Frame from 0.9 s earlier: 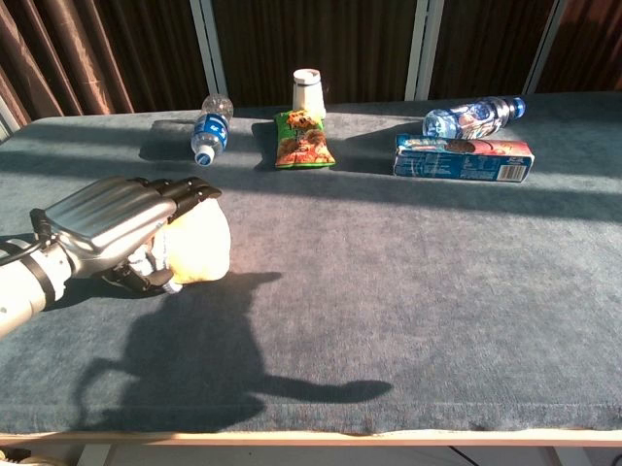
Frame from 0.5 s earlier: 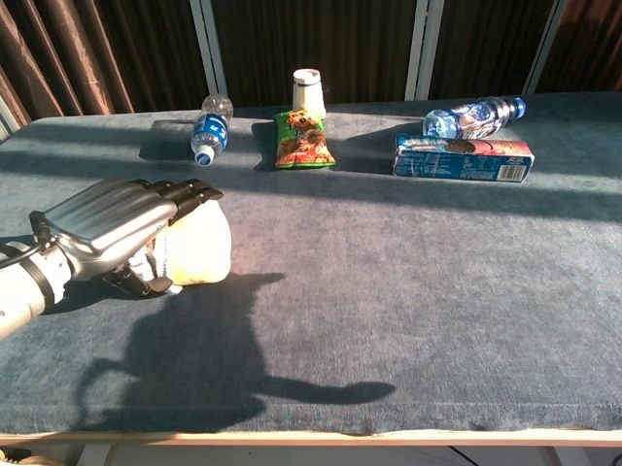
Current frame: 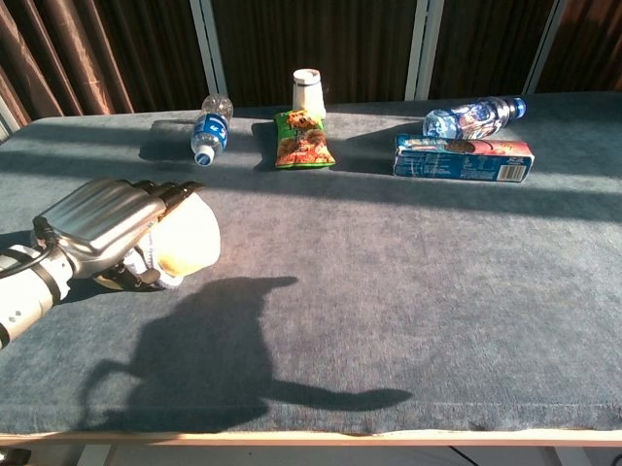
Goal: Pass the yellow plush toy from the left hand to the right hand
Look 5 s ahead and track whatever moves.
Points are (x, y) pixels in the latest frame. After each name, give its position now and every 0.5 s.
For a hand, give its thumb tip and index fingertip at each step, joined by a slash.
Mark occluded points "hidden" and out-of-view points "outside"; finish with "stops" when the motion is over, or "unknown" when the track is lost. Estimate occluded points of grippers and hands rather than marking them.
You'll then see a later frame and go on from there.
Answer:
yellow plush toy with striped scarf: (148, 242) (165, 241) (268, 219) (389, 240) (408, 257) (395, 255) (393, 261) (394, 265) (394, 265) (394, 266) (405, 256)
left robot hand: (158, 275)/(203, 185) (185, 267)/(217, 201) (284, 251)/(323, 174) (402, 273)/(448, 192) (420, 295)/(483, 194) (379, 281)/(441, 178) (219, 251)/(284, 138) (44, 101)/(58, 0) outside outside outside
right robot hand: outside outside outside outside outside outside outside outside (497, 319)/(415, 166) (428, 307)/(369, 196) (426, 290)/(384, 200)

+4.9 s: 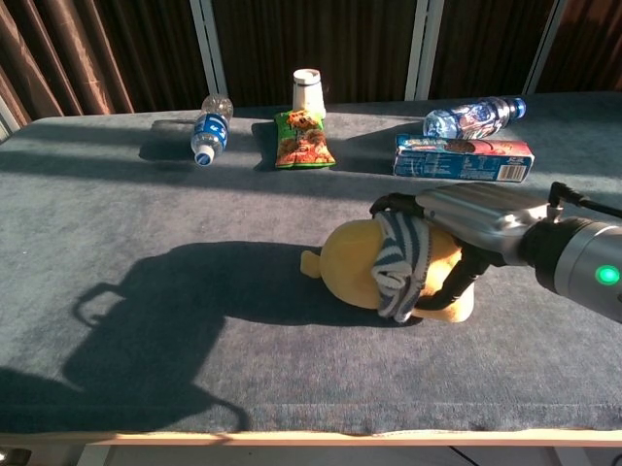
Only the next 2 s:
yellow plush toy with striped scarf: (394, 268) (450, 209) (547, 204) (592, 209) (589, 226)
right robot hand: (415, 303)/(371, 212) (472, 237)/(436, 155) (571, 231)/(538, 155) (607, 236)/(574, 147) outside

